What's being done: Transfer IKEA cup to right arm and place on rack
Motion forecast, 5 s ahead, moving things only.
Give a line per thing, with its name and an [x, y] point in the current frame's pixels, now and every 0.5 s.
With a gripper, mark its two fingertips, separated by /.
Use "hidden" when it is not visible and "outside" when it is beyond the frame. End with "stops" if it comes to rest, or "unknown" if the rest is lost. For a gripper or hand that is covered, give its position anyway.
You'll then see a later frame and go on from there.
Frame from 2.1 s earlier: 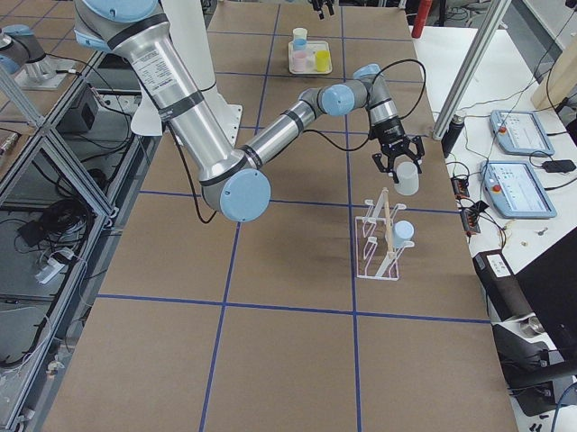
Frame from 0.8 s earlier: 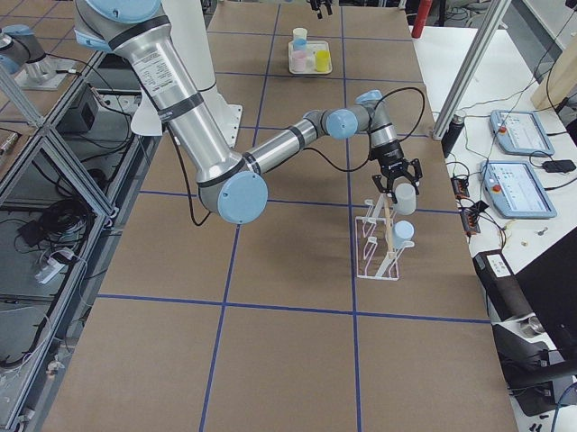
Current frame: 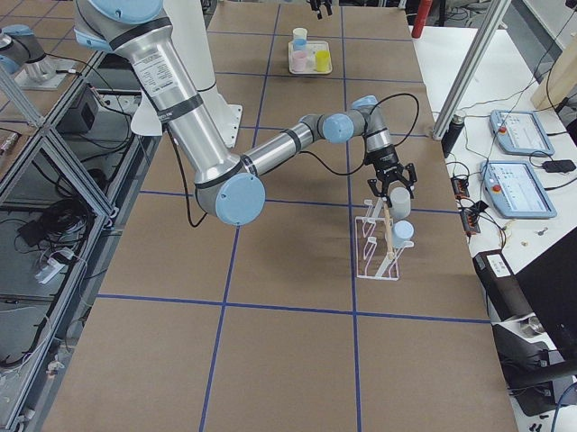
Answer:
robot's left gripper: [330, 18]/[321, 22] [330, 18]/[321, 22] [331, 18]/[321, 22] [333, 19]/[325, 23] [330, 34]/[324, 38] [328, 46]/[323, 51] [329, 50]/[326, 54] [328, 55]/[327, 56] [328, 55]/[327, 56] [330, 53]/[330, 53] [335, 44]/[335, 44]
robot's right gripper: [391, 207]/[410, 200] [388, 203]/[414, 192] [385, 180]/[412, 169] [366, 155]/[392, 151] [353, 128]/[375, 131] [347, 117]/[367, 125] [345, 114]/[363, 122] [345, 114]/[363, 123] [345, 115]/[363, 123] [343, 115]/[362, 124] [336, 112]/[355, 120]

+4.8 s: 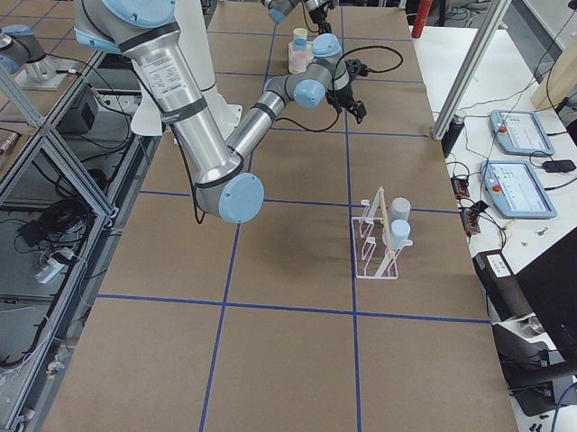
yellow cup: hidden hidden hidden [310, 62] [312, 68] [313, 74] [315, 79] stops
robot's left gripper: [333, 48]/[333, 48] [333, 43]/[333, 43] [326, 53]/[325, 53] [313, 61]/[312, 61] [315, 69]/[315, 69] [317, 73]/[317, 73] [319, 77]/[319, 77] stops
robot's right gripper: [340, 114]/[359, 122] [331, 108]/[349, 117] [319, 99]/[336, 107] [309, 93]/[326, 101] [303, 89]/[321, 97] stops

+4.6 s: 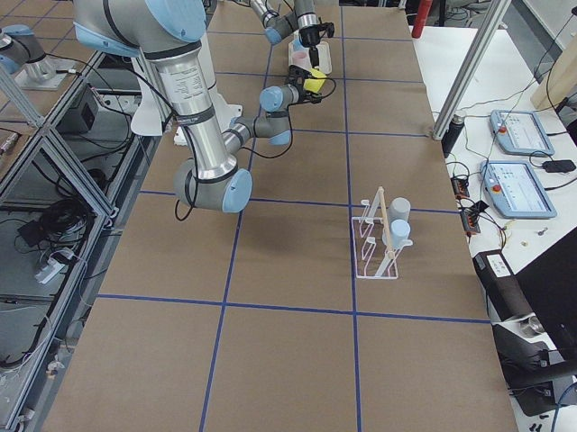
yellow cup: [315, 81] [314, 82] [313, 82] [313, 83] [314, 84] [319, 98] [326, 115] [341, 136] [362, 158] [383, 181] [407, 211]
robot's left gripper: [318, 79]/[318, 79] [317, 80]/[317, 80] [317, 80]/[317, 80] [316, 81]/[316, 80] [316, 79]/[316, 78] [323, 65]/[321, 62] [333, 40]/[327, 41] [336, 25]/[329, 28] [340, 12]/[333, 17] stops
robot's right gripper: [303, 87]/[320, 95] [303, 86]/[320, 94] [303, 86]/[320, 94] [305, 86]/[319, 93] [305, 87]/[318, 93] [307, 98]/[320, 103] [315, 124]/[328, 129] [325, 130]/[337, 134] [345, 151]/[361, 149] [369, 182]/[392, 175] [402, 219]/[426, 210]

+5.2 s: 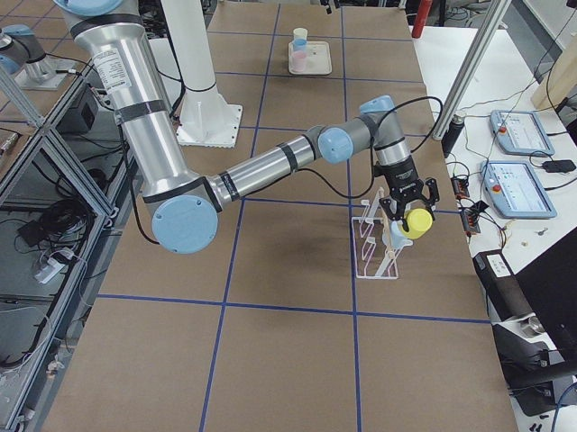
yellow cup: [416, 223] [415, 230] [414, 237] [413, 244] [412, 245] stops
robot's right gripper: [409, 232]/[431, 222] [413, 248]/[433, 238] [412, 249]/[431, 239] [409, 251]/[428, 241] [407, 252]/[426, 243] stops

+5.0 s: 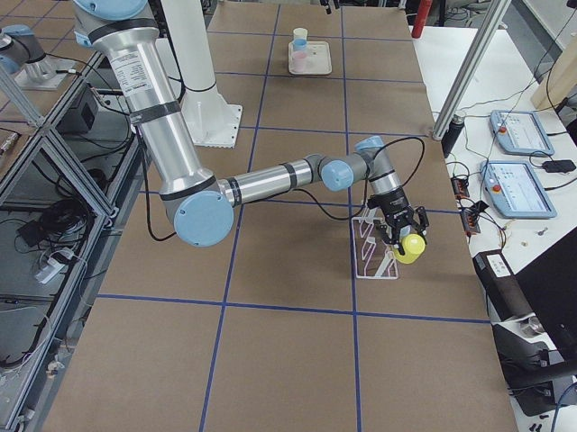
robot's left gripper: [337, 11]/[330, 16] [337, 11]/[330, 16] [337, 12]/[329, 16] [338, 10]/[330, 15] [339, 7]/[331, 14] [324, 14]/[317, 22] [313, 18]/[307, 26] [309, 24]/[302, 32] [307, 29]/[300, 36] [304, 35]/[304, 36] [306, 33]/[306, 34]
robot's right gripper: [404, 254]/[423, 245] [404, 254]/[424, 244] [404, 248]/[425, 237] [394, 222]/[421, 208] [368, 192]/[396, 187] [341, 154]/[365, 163] [329, 146]/[350, 157] stops

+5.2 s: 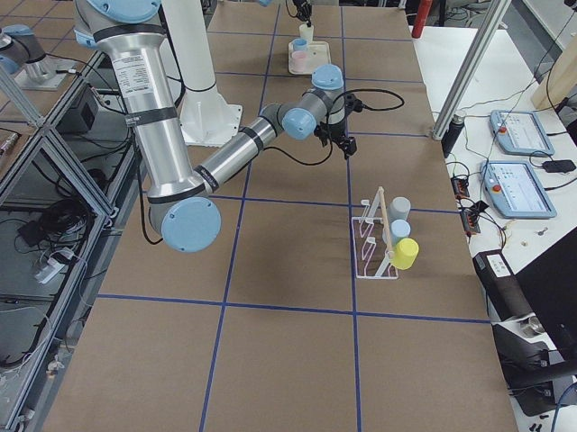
cream white cup: [307, 33] [321, 19] [316, 27] [308, 38] [301, 49] [301, 61] [301, 72] [300, 83] [301, 83] [303, 85] [306, 88]
robot's left gripper: [311, 29]/[310, 29] [327, 12]/[326, 13] [327, 7]/[327, 7] [316, 15]/[316, 15] [304, 51]/[304, 50] [300, 67]/[300, 67] [301, 77]/[301, 77] [302, 81]/[302, 81] stops
robot's right gripper: [326, 146]/[346, 157] [321, 140]/[341, 151] [313, 132]/[332, 141] [299, 116]/[317, 124] [292, 99]/[310, 107] [291, 93]/[309, 101] [291, 90]/[309, 98] stops

